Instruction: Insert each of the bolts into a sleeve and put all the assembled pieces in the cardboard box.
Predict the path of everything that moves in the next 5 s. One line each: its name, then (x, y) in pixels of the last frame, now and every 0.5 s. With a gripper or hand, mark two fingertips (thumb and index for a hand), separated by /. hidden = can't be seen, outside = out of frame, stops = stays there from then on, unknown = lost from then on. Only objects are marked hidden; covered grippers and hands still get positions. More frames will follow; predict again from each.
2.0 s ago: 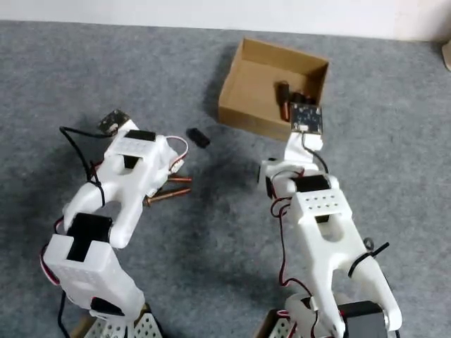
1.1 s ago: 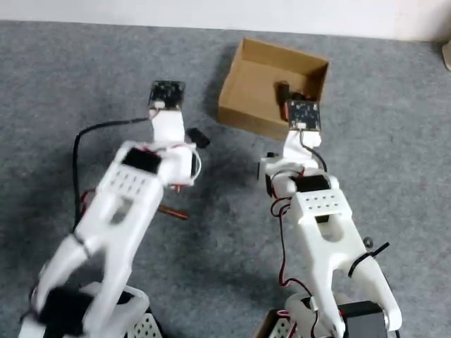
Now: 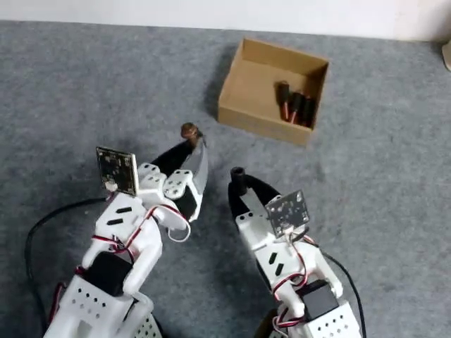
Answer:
copper bolt: (195, 146) (208, 146) (215, 151) (218, 155) (221, 162) (221, 171) (230, 185) (235, 191) (238, 194) (251, 174) (264, 153)
black sleeve: (239, 181) (233, 184) (232, 192) (232, 191) (232, 193) (230, 198) (232, 192) (234, 191) (237, 192) (250, 172) (264, 151)
left gripper: (192, 141)/(203, 137) (203, 139)/(217, 137) (209, 144)/(223, 143) (210, 148)/(225, 146) (213, 155)/(226, 152) (213, 164)/(225, 160) (213, 171)/(246, 178) (192, 164)/(231, 170) (166, 154)/(207, 154) (172, 153)/(200, 154) (179, 151)/(193, 154)
right gripper: (232, 183)/(246, 175) (226, 187)/(240, 178) (224, 195)/(239, 185) (224, 193)/(238, 183) (224, 194)/(238, 184) (222, 198)/(236, 189) (225, 195)/(239, 186) (227, 193)/(241, 184) (230, 193)/(243, 184) (243, 174)/(258, 166) (256, 155)/(272, 149)

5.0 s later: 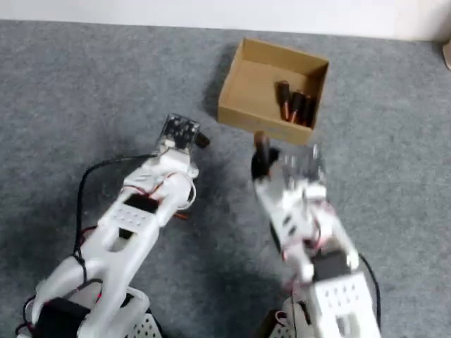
copper bolt: (264, 153) (282, 92) (285, 80) (265, 93) (244, 106) hidden (244, 106) stops
black sleeve: (264, 151) (282, 88) (285, 76) (262, 90) (240, 105) hidden (240, 105) stops
left gripper: (179, 151)/(193, 154) (176, 153)/(188, 155) (176, 153)/(187, 155) (164, 150)/(175, 152) (151, 148)/(162, 148) (118, 138)/(129, 136) (98, 136)/(108, 132) (95, 136)/(105, 132) stops
right gripper: (256, 155)/(272, 149) (275, 90)/(289, 86) (278, 78)/(293, 75) (268, 80)/(290, 77) (259, 73)/(285, 70) (190, 81)/(216, 74) (176, 128)/(201, 114) (181, 144)/(204, 129) (187, 145)/(205, 131) (190, 143)/(204, 132) (190, 138)/(203, 128)

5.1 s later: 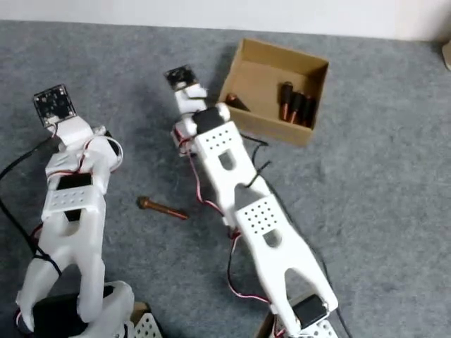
copper bolt: (163, 208) (163, 208) (163, 208) (163, 208) (163, 208) (163, 207) (157, 208) (151, 193) (164, 151) (176, 146) (187, 151)
black sleeve: hidden hidden hidden hidden hidden hidden hidden (276, 178) (273, 190) (264, 188) (254, 183)
left gripper: (94, 133)/(104, 129) (83, 146)/(103, 135) (117, 177)/(138, 164) (145, 203)/(167, 188) (147, 207)/(170, 192) (149, 211)/(169, 197) (151, 208)/(162, 201) (146, 190)/(157, 185) (162, 149)/(176, 145) (172, 143)/(187, 139) (180, 147)/(195, 142)
right gripper: (190, 137)/(203, 127) (175, 70)/(190, 62) (219, 125)/(234, 118) (255, 170)/(270, 164) (258, 174)/(274, 167) (258, 173)/(273, 165) (259, 192)/(275, 185) (266, 179)/(283, 172) (262, 184)/(279, 177) (253, 181)/(270, 173) (243, 176)/(259, 168)

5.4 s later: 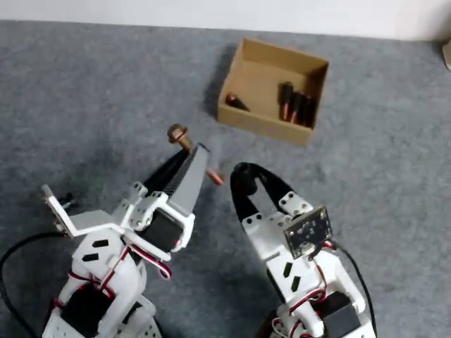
copper bolt: (195, 154) (199, 157) (203, 162) (211, 170) (219, 180) (228, 192) (234, 192) (252, 184) (275, 162) (289, 89) (284, 84)
black sleeve: (246, 180) (233, 189) (226, 195) (227, 194) (227, 193) (227, 192) (234, 192) (252, 183) (275, 161) (289, 87) (284, 80)
left gripper: (187, 149)/(202, 144) (191, 151)/(205, 146) (193, 153)/(208, 149) (202, 162)/(216, 158) (207, 172)/(236, 172) (210, 176)/(261, 189) (192, 161)/(237, 167) (190, 154)/(201, 154) (183, 149)/(192, 148) (178, 155)/(188, 151) (176, 154)/(185, 151)
right gripper: (235, 173)/(251, 164) (222, 182)/(238, 173) (214, 188)/(230, 178) (216, 189)/(233, 179) (216, 189)/(233, 178) (216, 189)/(233, 177) (223, 189)/(240, 177) (240, 177)/(257, 167) (263, 153)/(280, 145) (280, 86)/(295, 80) (279, 78)/(294, 75)

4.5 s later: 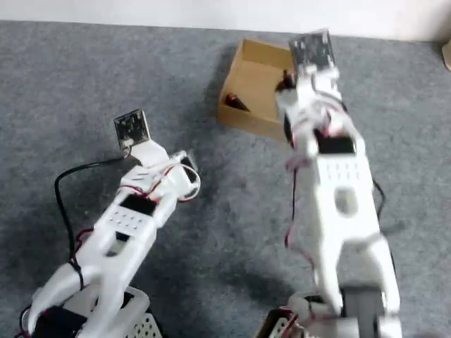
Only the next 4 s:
copper bolt: (289, 89) (284, 84) (279, 91) (273, 99) stops
black sleeve: (289, 87) (284, 80) (278, 86) (273, 93) stops
left gripper: (178, 155)/(188, 151) (176, 154)/(185, 151) (176, 153)/(185, 150) (176, 153)/(185, 149) (177, 150)/(187, 150) (162, 173)/(172, 171) (149, 193)/(159, 192) (140, 207)/(151, 207) (132, 221)/(143, 222)
right gripper: (280, 86)/(295, 80) (279, 78)/(294, 75) (282, 79)/(303, 76) (285, 80)/(311, 77) (294, 75)/(319, 72) (303, 124)/(319, 120) (308, 170)/(319, 166) (311, 200)/(321, 198) (313, 230)/(323, 230)
hand on the right: outside (309, 297)/(332, 277) (331, 311)/(367, 294) (352, 325)/(402, 310) outside outside outside outside outside

